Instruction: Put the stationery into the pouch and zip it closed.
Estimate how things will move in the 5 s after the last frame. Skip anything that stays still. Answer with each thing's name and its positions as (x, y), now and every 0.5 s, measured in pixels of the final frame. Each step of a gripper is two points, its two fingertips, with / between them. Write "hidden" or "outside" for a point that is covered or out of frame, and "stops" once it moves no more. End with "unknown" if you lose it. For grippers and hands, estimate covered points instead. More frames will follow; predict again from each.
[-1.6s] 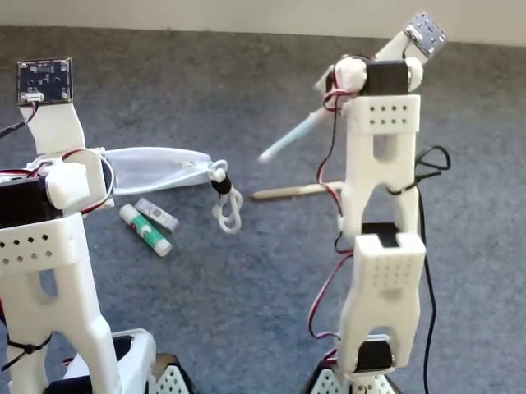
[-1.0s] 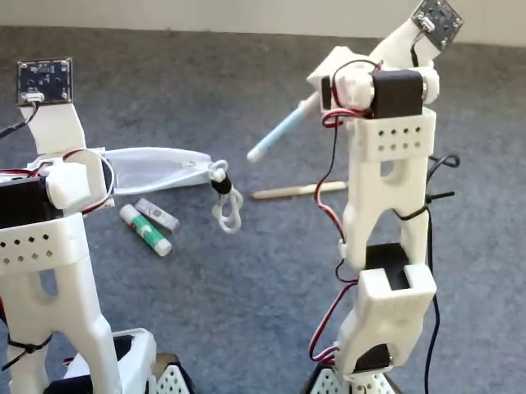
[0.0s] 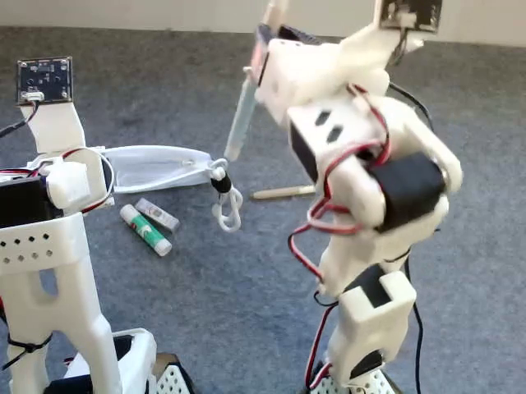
pink and blue pen: (255, 80) (275, 107) (311, 143) (306, 152) (206, 119) (165, 108) (149, 110) (156, 137) (159, 143) hidden hidden
right gripper: (261, 27)/(281, 29) (276, 66)/(305, 64) (309, 118)/(351, 112) (302, 128)/(344, 121) (189, 87)/(220, 79) (148, 79)/(173, 71) (136, 88)/(157, 80) (144, 119)/(163, 112) (151, 128)/(174, 115) (162, 135)/(194, 109) (193, 141)/(224, 118)

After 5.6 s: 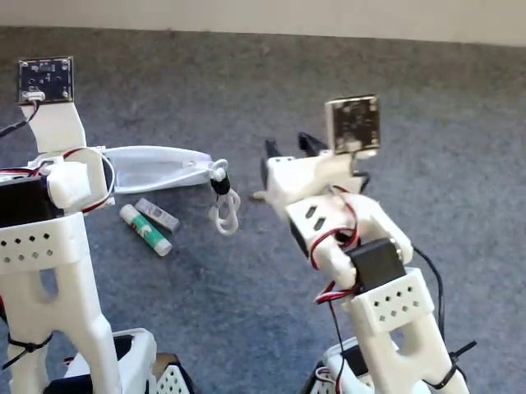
beige pen: (302, 190) (302, 190) (302, 190) (302, 190) (302, 190) (303, 190) (303, 188) (305, 189) (309, 192) (315, 196) (320, 199)
right gripper: (269, 141)/(302, 134) (301, 138)/(333, 140) (301, 148)/(331, 152) (301, 158)/(329, 165) (303, 167)/(329, 176) (315, 168)/(339, 181) (324, 170)/(345, 186) (324, 169)/(343, 186) (326, 170)/(339, 183) (328, 169)/(341, 178) (329, 167)/(343, 174)

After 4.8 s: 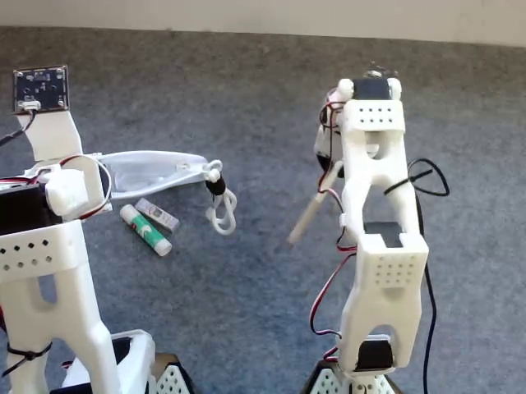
beige pen: (319, 198) (321, 193) (309, 201) (293, 213) (278, 203) (277, 195) (276, 186) (272, 182) (242, 180) (215, 173) (187, 157)
right gripper: (329, 167)/(343, 174) (331, 157)/(346, 163) (321, 157)/(336, 163) (307, 161)/(321, 167) (295, 158)/(311, 164) (297, 153)/(314, 160) (298, 149)/(316, 156) (295, 149)/(314, 154) (260, 152)/(285, 153) (229, 154)/(261, 150) (194, 138)/(224, 133)

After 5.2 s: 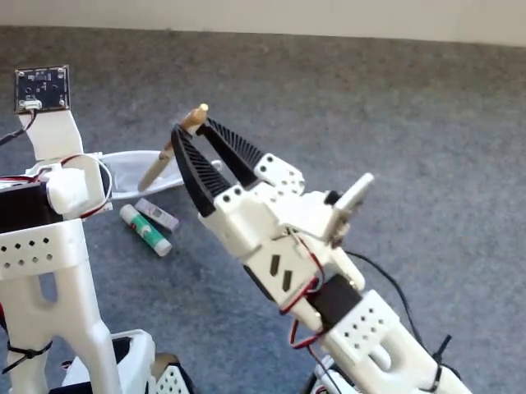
beige pen: (172, 149) (171, 153) (158, 175) hidden hidden hidden hidden hidden hidden hidden hidden
white mesh zipper pouch: (146, 174) (146, 176) (146, 180) (145, 178) (141, 175) (124, 165) (76, 167) (45, 175) (39, 178) (33, 181) (30, 183)
left gripper: (87, 182)/(95, 181) (87, 182)/(95, 181) (87, 182)/(95, 181) (85, 181)/(94, 180) (81, 180)/(89, 178) (65, 178)/(74, 175) (27, 184)/(35, 180) outside outside outside outside
right gripper: (177, 126)/(203, 122) (171, 134)/(195, 129) (155, 160)/(176, 152) (153, 178)/(177, 160) (156, 197)/(181, 171) (175, 219)/(201, 195) (180, 226)/(205, 203) (183, 238)/(207, 217) (175, 239)/(200, 218) (167, 240)/(193, 219) (161, 239)/(187, 218)

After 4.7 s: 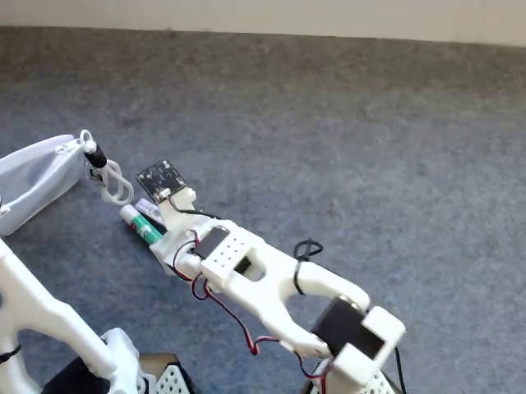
eraser in lilac sleeve: (157, 214) (157, 214) (157, 214) hidden hidden hidden hidden hidden hidden hidden (176, 185)
green and white glue stick: (145, 230) (144, 229) (143, 229) (142, 228) (142, 228) (142, 228) (142, 228) (142, 228) (139, 227) stops
right gripper: (164, 240)/(191, 220) (160, 236)/(186, 214) (153, 229)/(178, 207) (153, 225)/(177, 204) (161, 226)/(183, 205) (167, 229)/(188, 209) (175, 229)/(191, 214) (179, 226)/(191, 214) (177, 219)/(190, 208) (174, 209)/(188, 200) (168, 198)/(186, 190)

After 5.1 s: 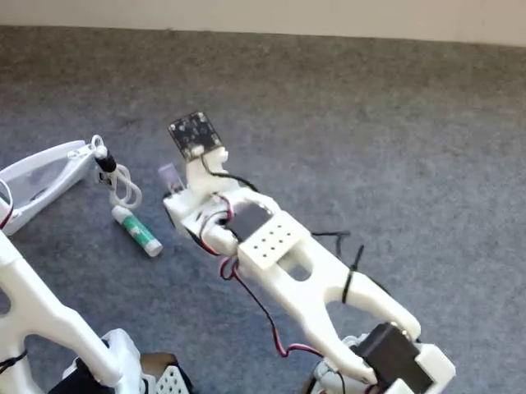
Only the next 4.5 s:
white mesh zipper pouch: (39, 184) (39, 184) (39, 184) (39, 184) (43, 182) (51, 177) (59, 173) (64, 170) (68, 168) (71, 167)
eraser in lilac sleeve: (176, 185) (168, 186) (157, 187) (146, 188) (136, 171) (122, 156) (108, 141) (96, 139) (85, 145) (75, 152)
right gripper: (167, 196)/(186, 188) (159, 197)/(180, 188) (149, 199)/(170, 189) (136, 199)/(158, 188) (124, 181)/(150, 168) (108, 166)/(136, 152) (93, 151)/(122, 137) (81, 148)/(110, 134) (72, 153)/(98, 141) (62, 158)/(86, 148)

